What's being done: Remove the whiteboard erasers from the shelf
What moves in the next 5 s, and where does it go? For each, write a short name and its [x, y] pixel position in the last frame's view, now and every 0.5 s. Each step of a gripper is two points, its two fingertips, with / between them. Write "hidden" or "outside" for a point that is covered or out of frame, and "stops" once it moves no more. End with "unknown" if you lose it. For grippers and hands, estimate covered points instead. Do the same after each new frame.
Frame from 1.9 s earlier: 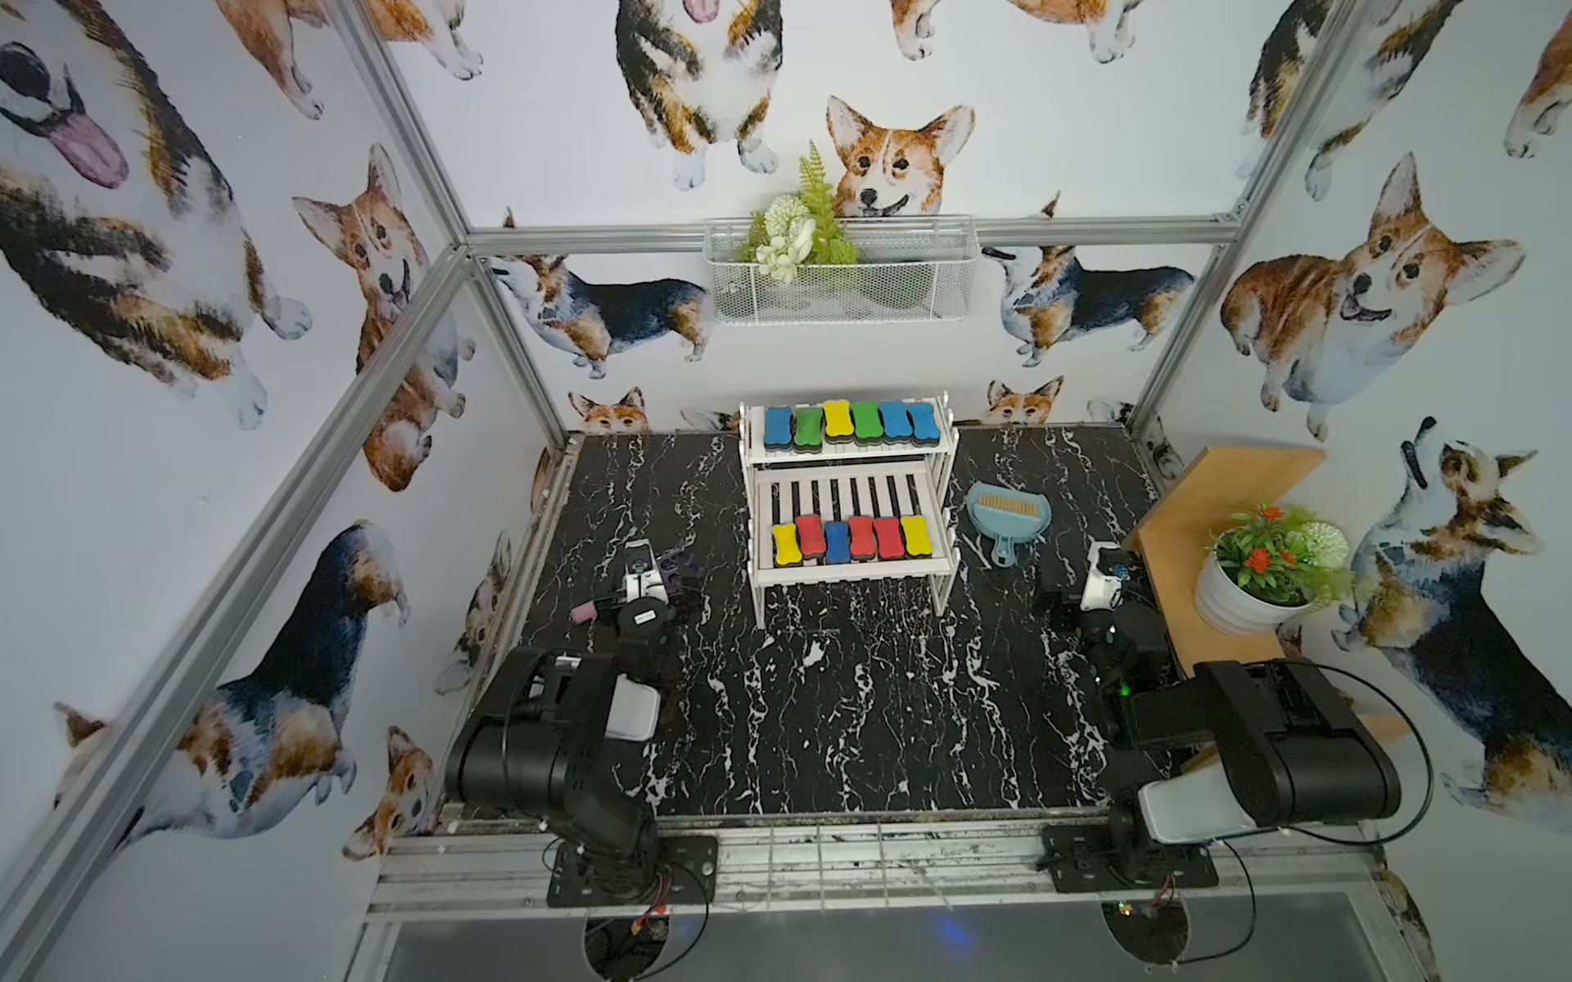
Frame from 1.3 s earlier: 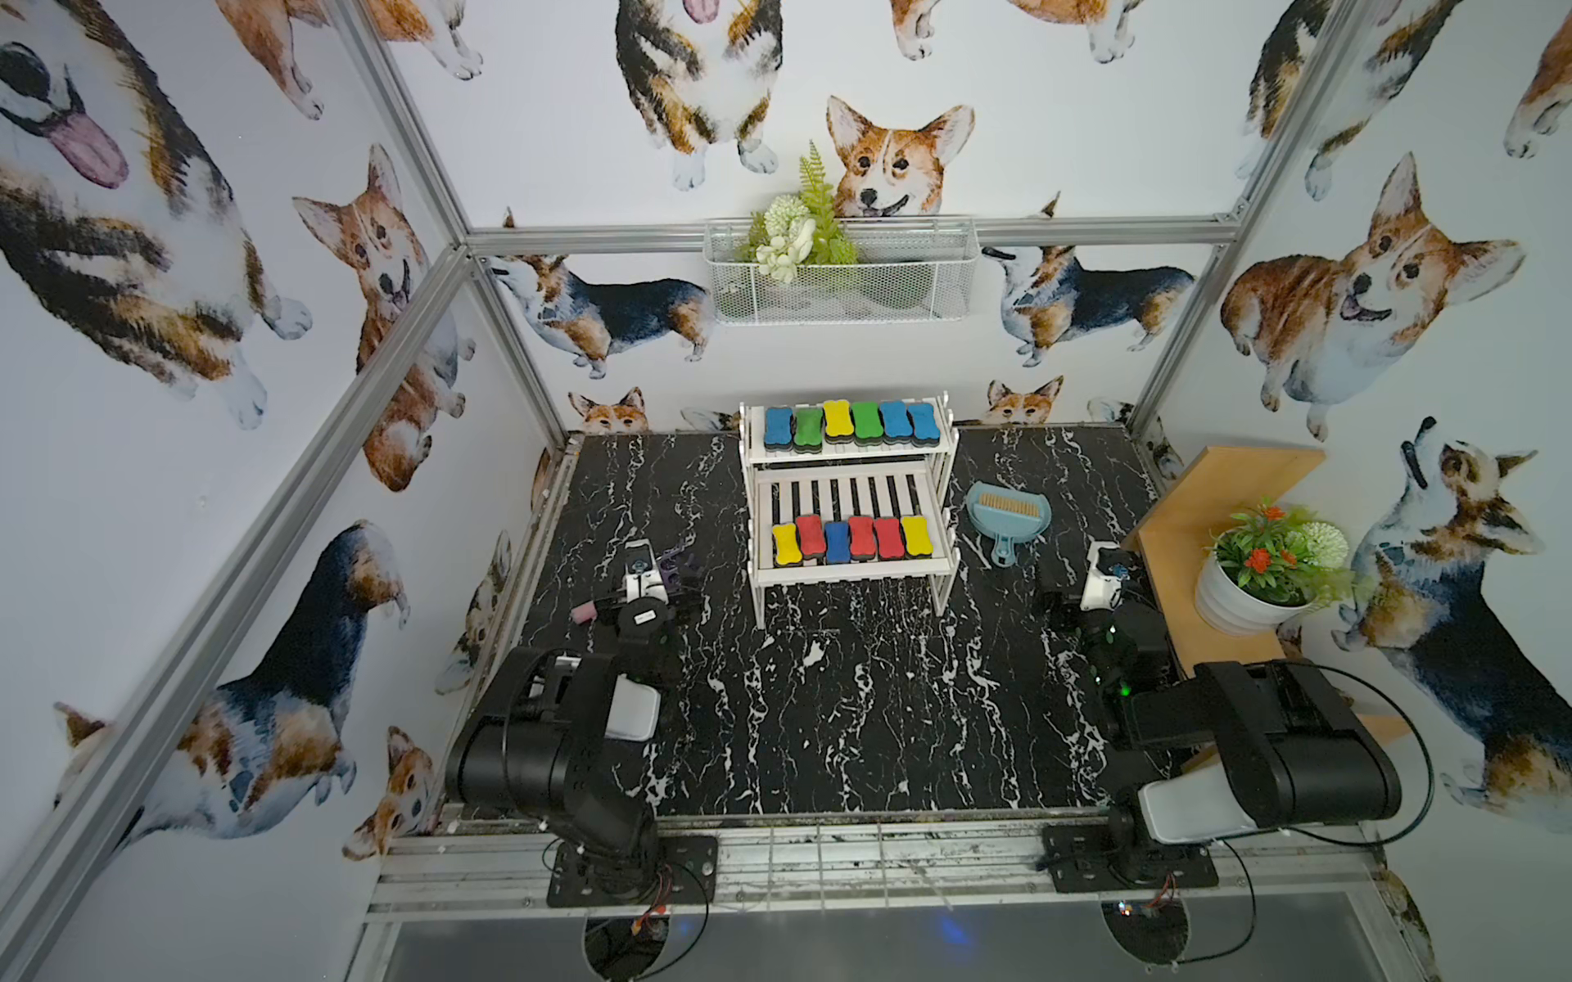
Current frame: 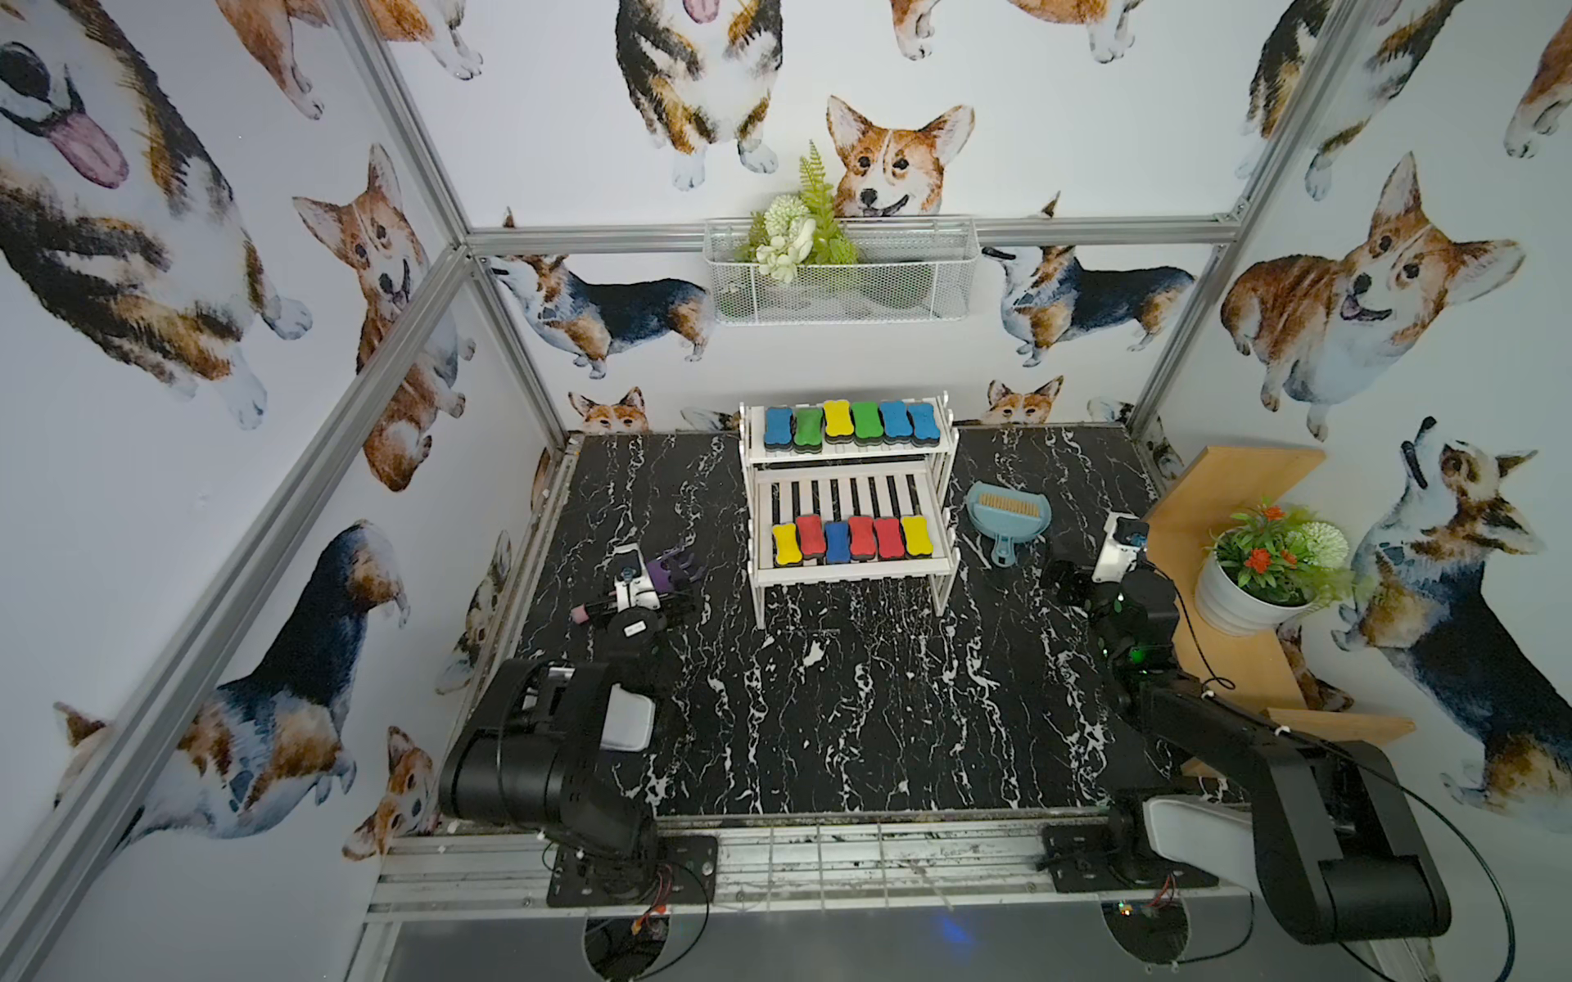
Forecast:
blue eraser: [924, 422] [924, 422] [924, 422] [924, 422] [924, 422] [924, 422] hidden hidden hidden hidden [955, 498]
left gripper: [678, 584]/[695, 606] [681, 547]/[699, 572] [683, 509]/[702, 538] [694, 483]/[712, 517] [703, 504]/[717, 538] [710, 516]/[722, 550] stops
right gripper: [1059, 562]/[1046, 587] [1043, 536]/[1031, 564] [1027, 510]/[1015, 541] [1010, 462]/[999, 496] [948, 408]/[945, 444] [909, 390]/[909, 427] [915, 400]/[916, 436] [919, 403]/[921, 440] [920, 406]/[923, 439] [924, 419]/[926, 450] [948, 476]/[949, 506]

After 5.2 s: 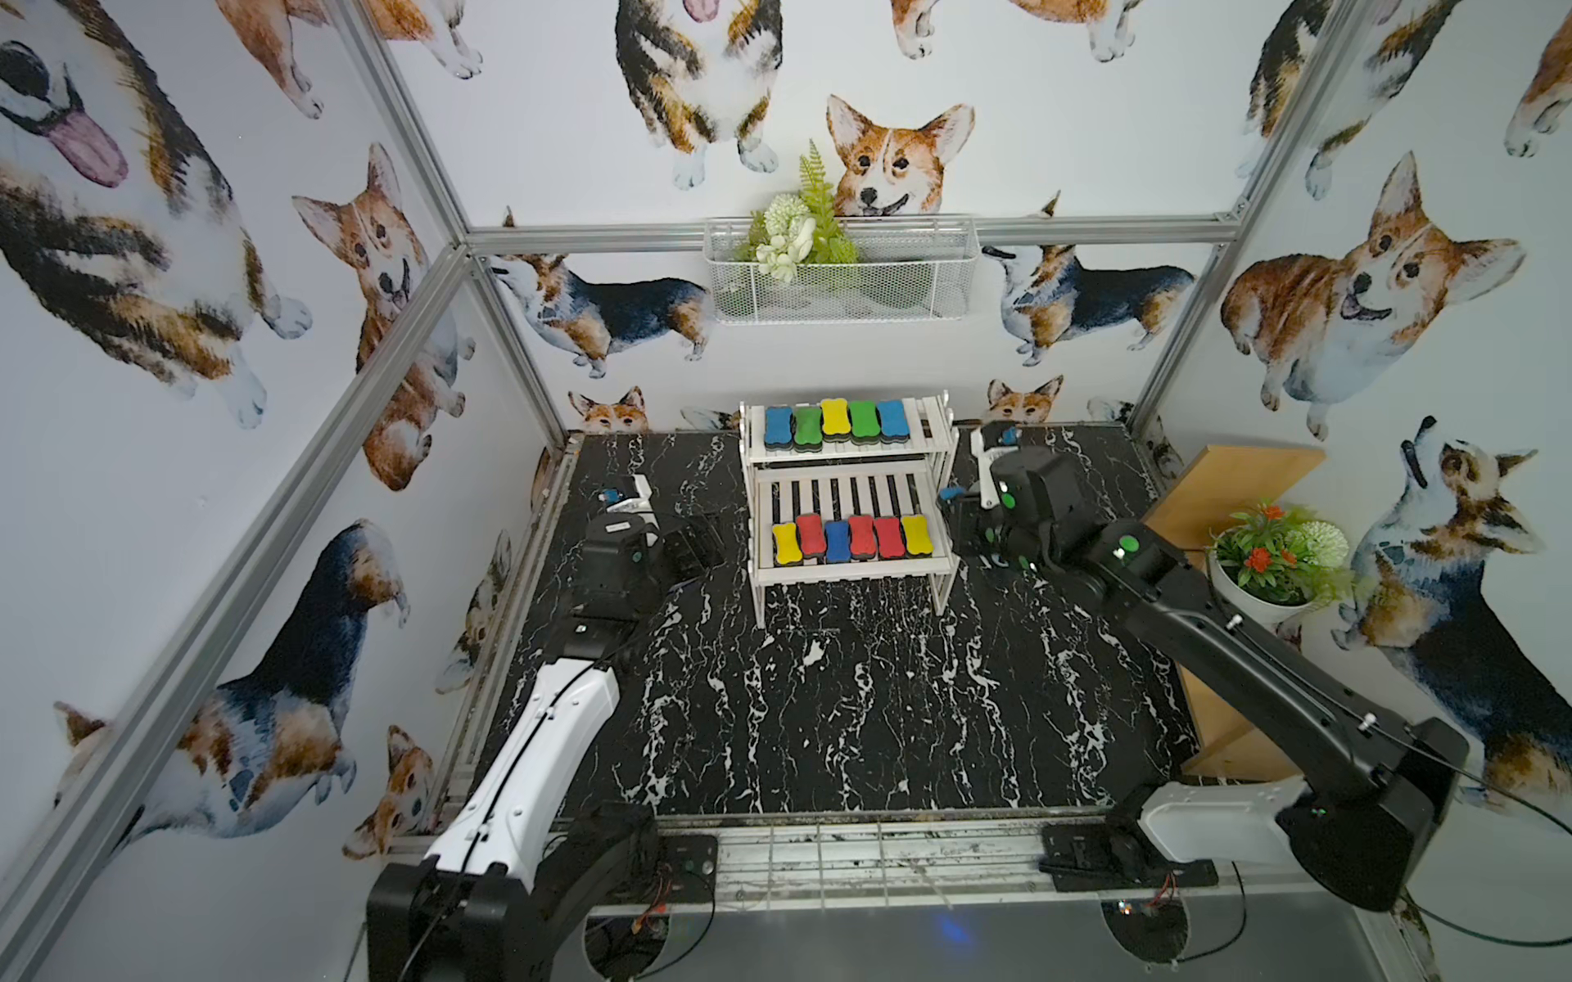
blue eraser: [955, 498] [958, 648] [944, 650] stops
right gripper: [958, 498]/[958, 528] [960, 648]/[958, 678] [944, 646]/[944, 678] [935, 631]/[937, 664] [923, 535]/[924, 575] [902, 435]/[904, 474] [897, 409]/[900, 446] [905, 411]/[907, 446] [897, 406]/[899, 442] stops

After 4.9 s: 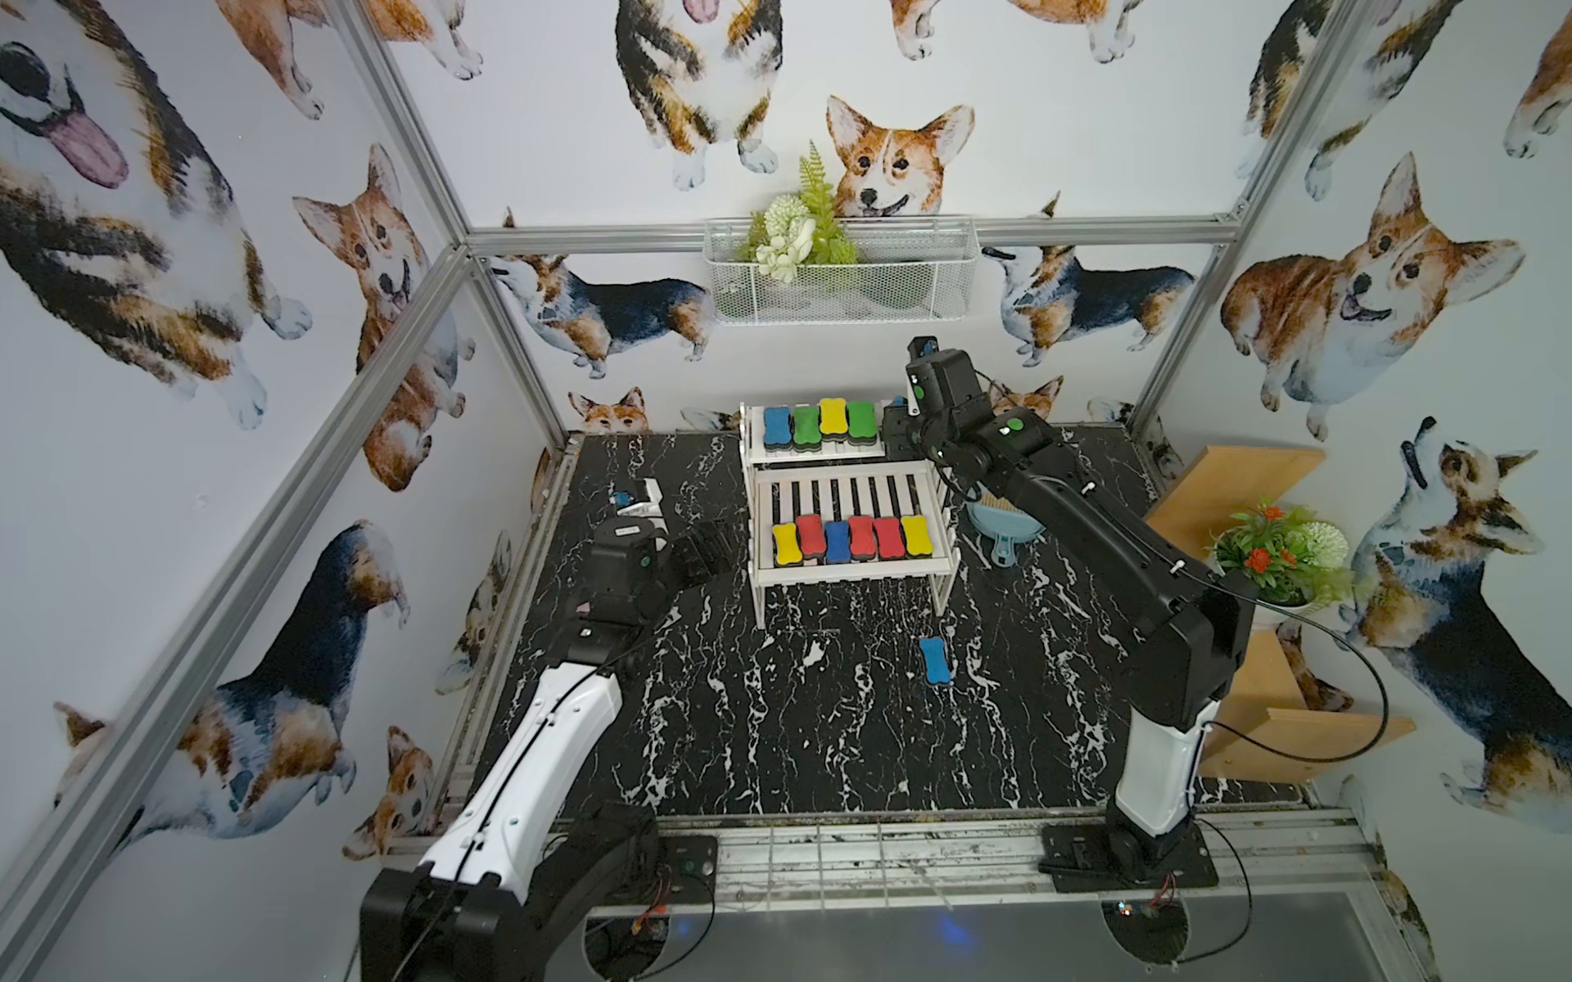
blue eraser: [894, 417] [904, 416] [904, 420] [913, 516] [923, 619] [916, 655] hidden hidden hidden [899, 663] [899, 663]
right gripper: [889, 412]/[892, 447] [899, 410]/[901, 442] [899, 415]/[901, 446] [911, 512]/[913, 543] [924, 616]/[924, 646] [913, 653]/[913, 682] [901, 651]/[902, 682] [892, 607]/[894, 641] [887, 514]/[890, 551] [882, 420]/[885, 461] [874, 403]/[876, 441]

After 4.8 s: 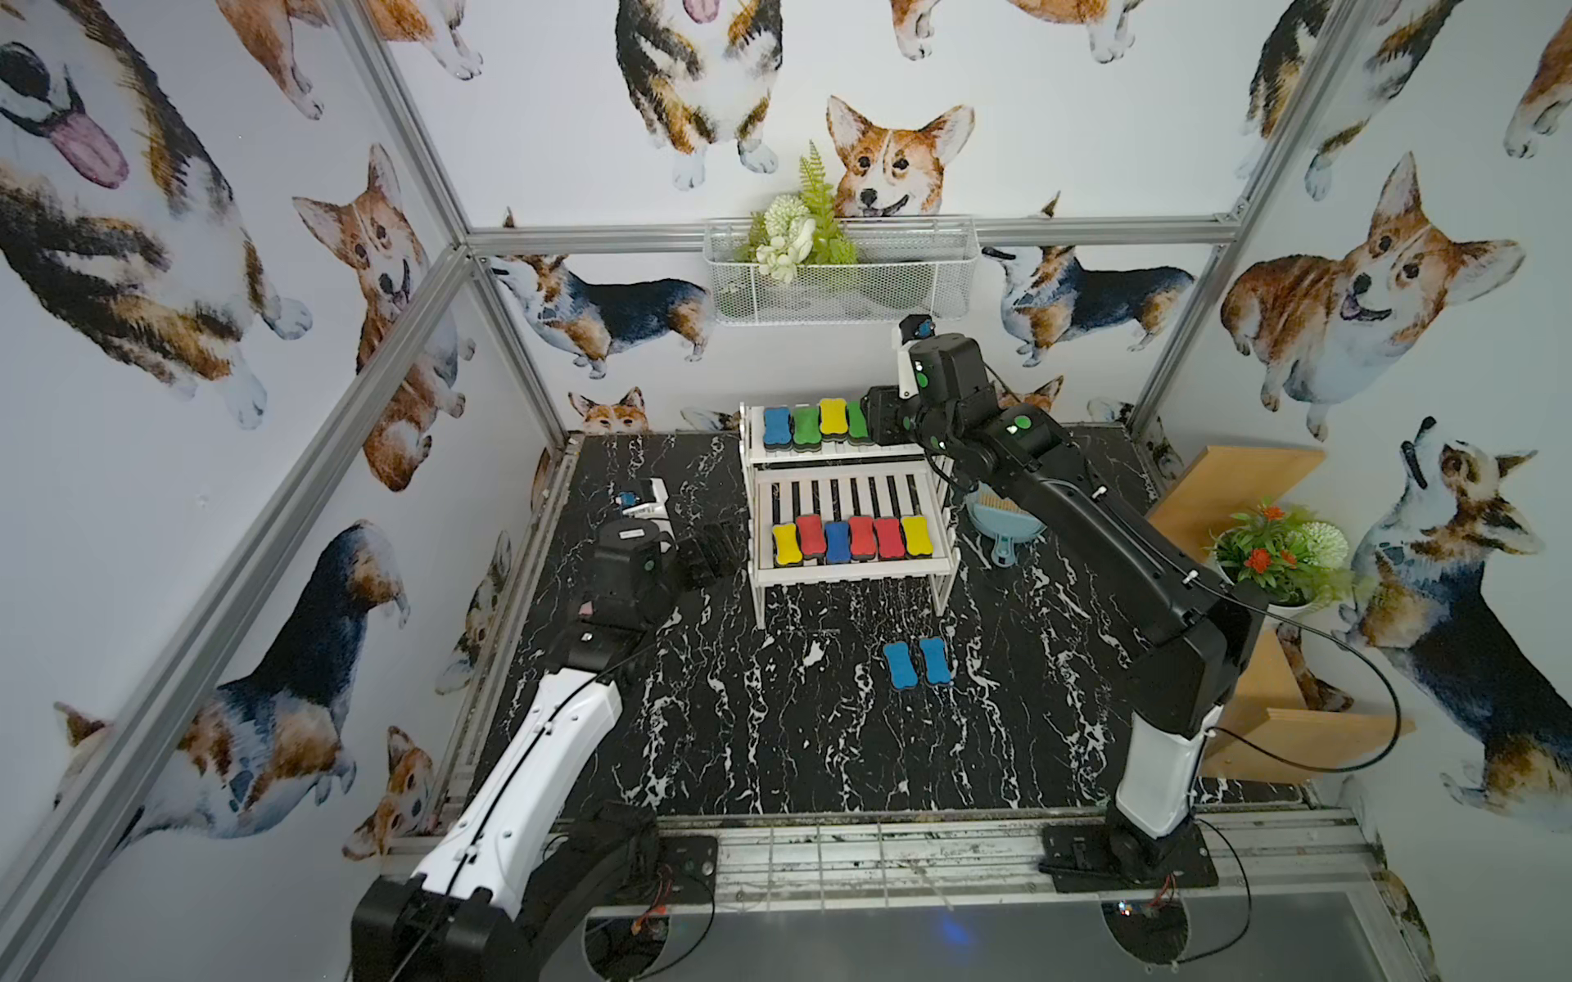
green eraser: [862, 420] [866, 422] hidden hidden [870, 420] [885, 443] [886, 593] hidden hidden hidden hidden
right gripper: [872, 398]/[875, 437] [875, 408]/[878, 446] [872, 411]/[874, 447] [865, 411]/[868, 445] [867, 417]/[869, 449] [880, 445]/[882, 478] [885, 593]/[886, 624] [870, 654]/[871, 684] [860, 652]/[862, 682] [863, 647]/[866, 681] [863, 607]/[865, 646]

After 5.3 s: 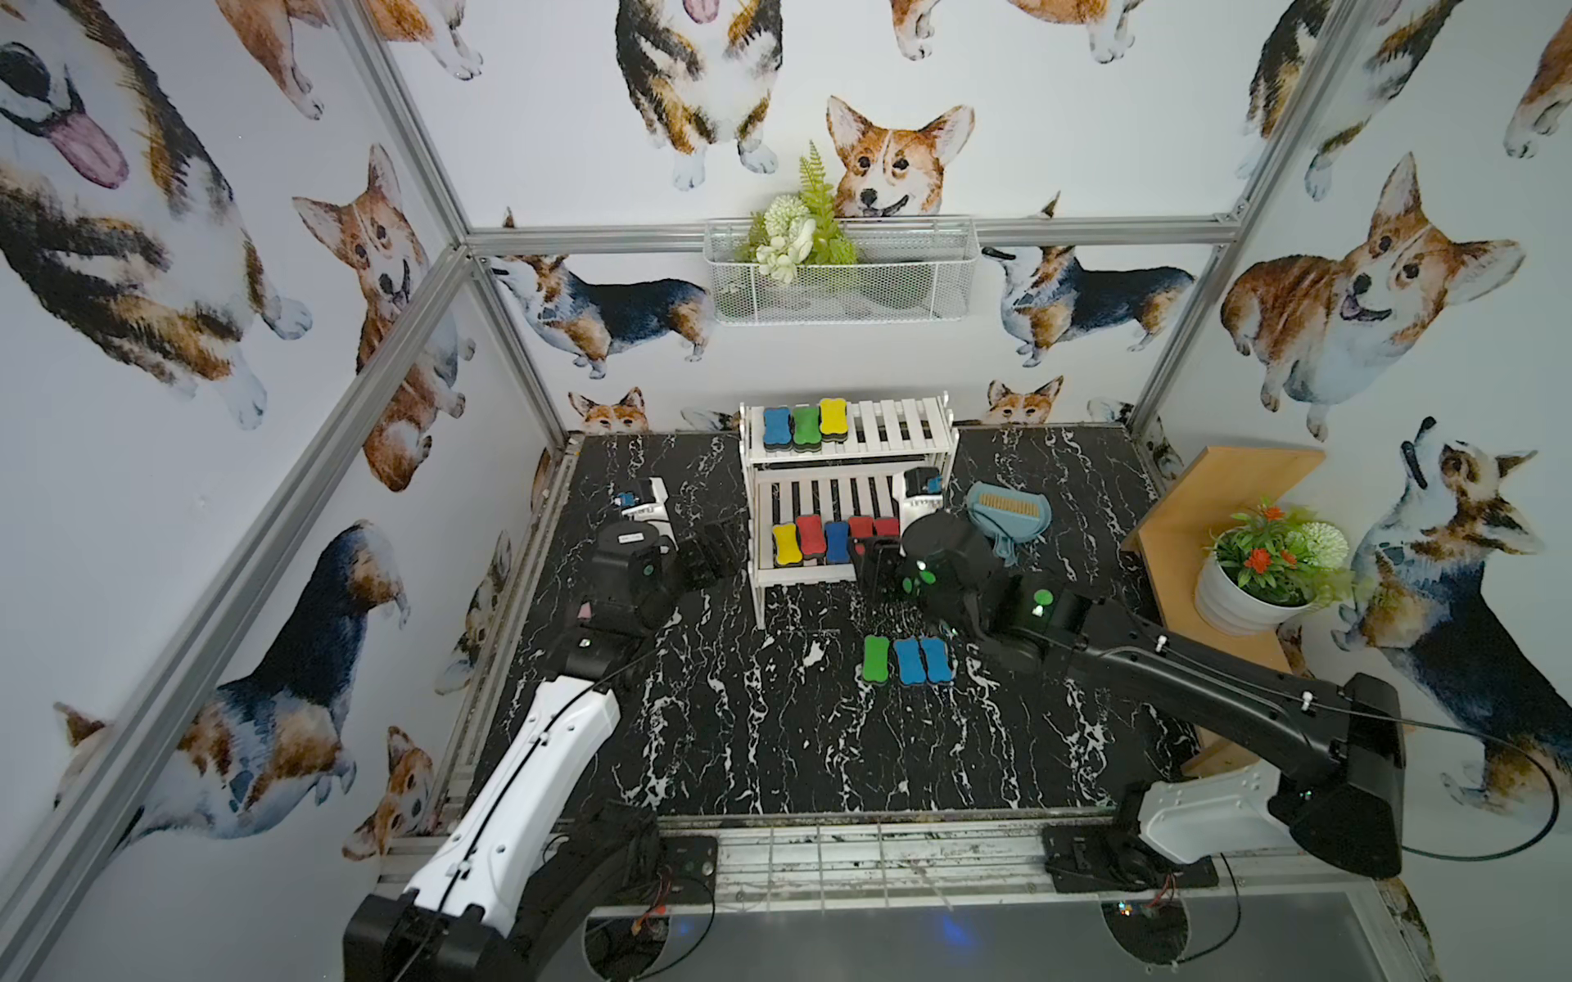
yellow eraser: [833, 417] [833, 417] [833, 417] [837, 421] [845, 427] hidden hidden [868, 507] [872, 631] hidden hidden
right gripper: [867, 550]/[869, 592] [852, 409]/[854, 448] [843, 402]/[846, 440] [846, 407]/[848, 444] [845, 407]/[847, 444] [835, 416]/[837, 452] [849, 420]/[852, 453] [866, 512]/[868, 545] [864, 638]/[864, 668] [829, 646]/[831, 678] [823, 645]/[826, 678]

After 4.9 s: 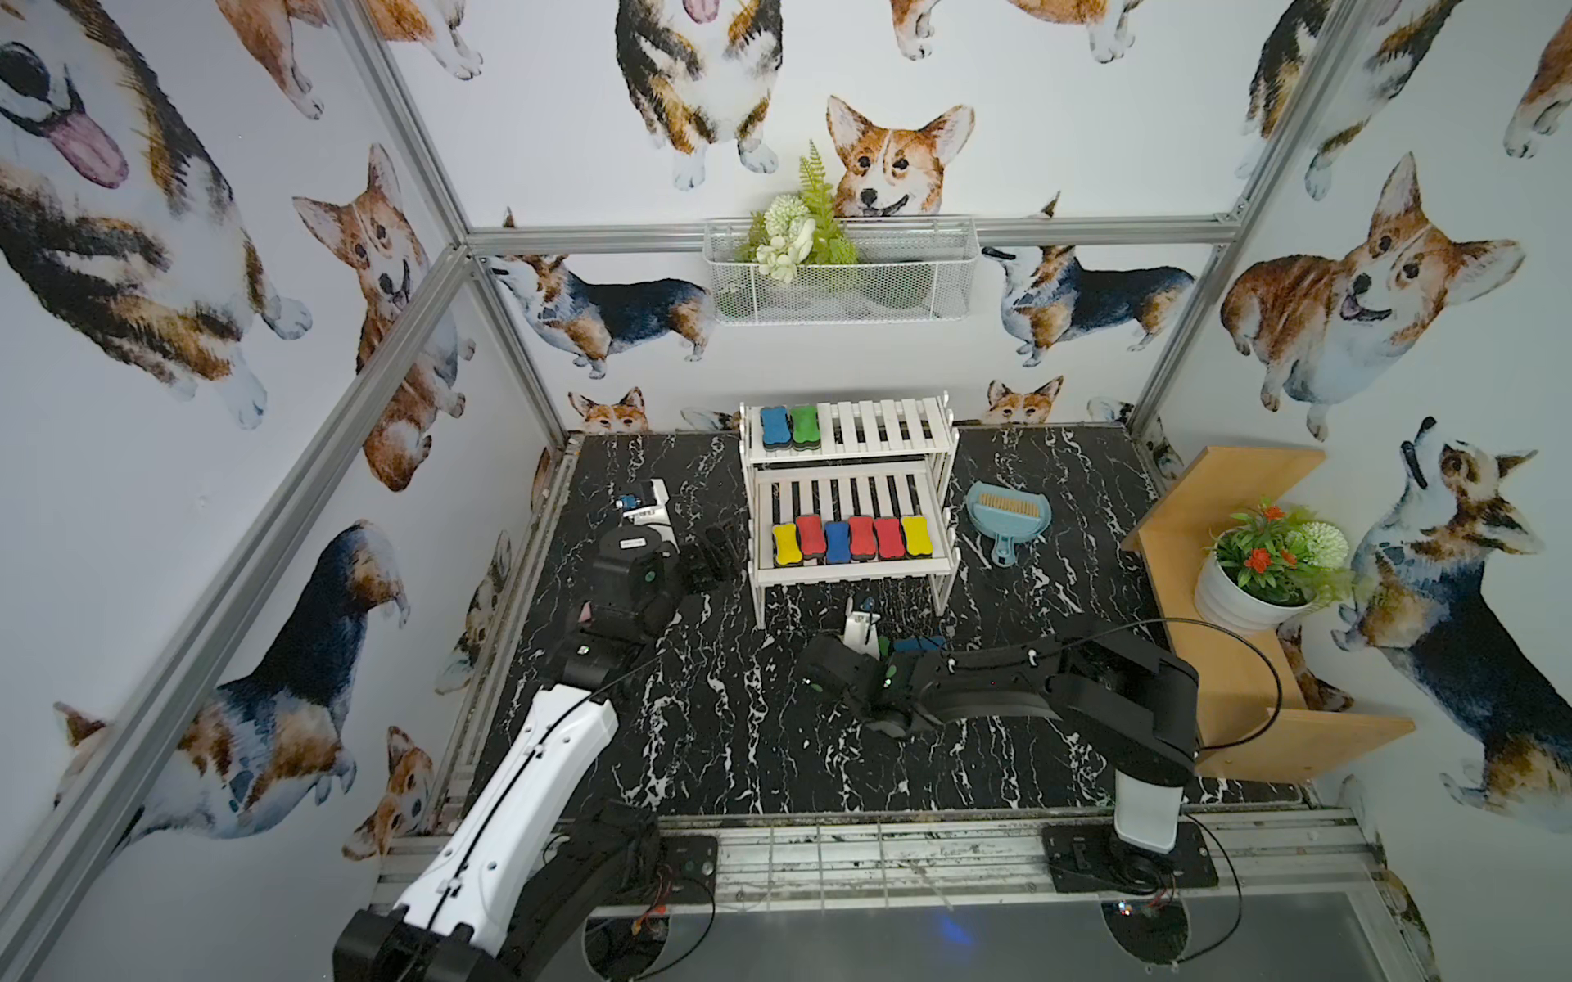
left gripper: [730, 530]/[739, 567] [730, 530]/[739, 567] [731, 522]/[741, 559] [759, 474]/[766, 510] [822, 417]/[821, 452] [820, 413]/[818, 449] [820, 415]/[817, 449] [830, 416]/[828, 450] [832, 427]/[830, 456] [837, 430]/[832, 457] [812, 569]/[807, 598]
right gripper: [823, 646]/[825, 678] [829, 639]/[832, 675] [854, 611]/[856, 651] [895, 577]/[895, 619] [929, 583]/[927, 627] [940, 584]/[937, 628] [948, 584]/[946, 628] [951, 582]/[949, 626] stops

